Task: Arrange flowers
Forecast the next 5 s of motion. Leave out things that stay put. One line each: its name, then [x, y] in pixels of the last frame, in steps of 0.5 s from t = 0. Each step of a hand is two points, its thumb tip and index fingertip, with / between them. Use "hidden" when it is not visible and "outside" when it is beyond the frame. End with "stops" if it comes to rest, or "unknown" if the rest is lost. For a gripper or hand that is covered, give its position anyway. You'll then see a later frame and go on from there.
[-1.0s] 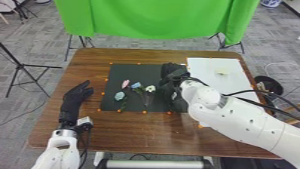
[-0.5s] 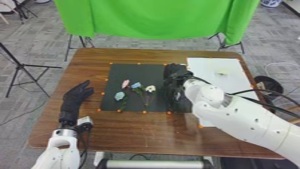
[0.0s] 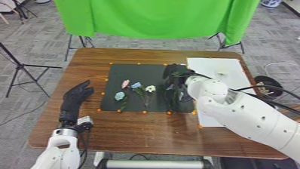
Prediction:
large white flower: [222, 72] hidden hidden hidden hidden [216, 73] [191, 80] [186, 87] [184, 90] [181, 92] [179, 96]
right hand: [168, 86]/[164, 77] [190, 83]/[182, 77] [212, 80]/[201, 76] [224, 79]/[214, 78] [222, 80]/[215, 76] [216, 79]/[207, 68] [192, 92]/[185, 81] [187, 94]/[180, 86] [182, 94]/[180, 86] [178, 95]/[180, 86] [176, 95]/[181, 84]

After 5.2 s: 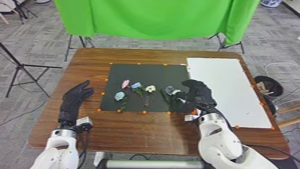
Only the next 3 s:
left hand: [92, 90]/[89, 81] [89, 88]/[84, 79] [85, 86]/[79, 77] stops
right hand: [176, 95]/[181, 83] [215, 86]/[214, 67] [255, 77]/[246, 51] [270, 74]/[245, 56] [279, 74]/[236, 67] [280, 74]/[234, 69] [273, 74]/[230, 68]

